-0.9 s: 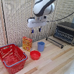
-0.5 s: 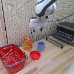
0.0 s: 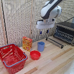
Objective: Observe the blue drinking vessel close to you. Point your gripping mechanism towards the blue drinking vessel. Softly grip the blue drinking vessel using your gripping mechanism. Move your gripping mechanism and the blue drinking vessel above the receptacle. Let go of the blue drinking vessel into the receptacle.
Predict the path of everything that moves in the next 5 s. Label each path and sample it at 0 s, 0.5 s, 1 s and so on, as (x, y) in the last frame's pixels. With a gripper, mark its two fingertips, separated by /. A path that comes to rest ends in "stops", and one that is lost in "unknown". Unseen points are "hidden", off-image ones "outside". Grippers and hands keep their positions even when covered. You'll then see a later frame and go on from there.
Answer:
blue mug: (41, 47) (41, 47) (41, 47) (41, 46) (43, 45) (43, 37) (42, 30) (35, 27) (27, 30) (19, 33) (16, 43)
gripper: (47, 33)/(41, 33) (49, 39)/(43, 40) (50, 46)/(44, 47) (48, 46)/(44, 46) (46, 44)/(46, 44) (47, 36)/(47, 37) (46, 28)/(46, 28) (39, 24)/(39, 24) (31, 26)/(31, 26) (24, 31)/(23, 31) (15, 39)/(14, 39)

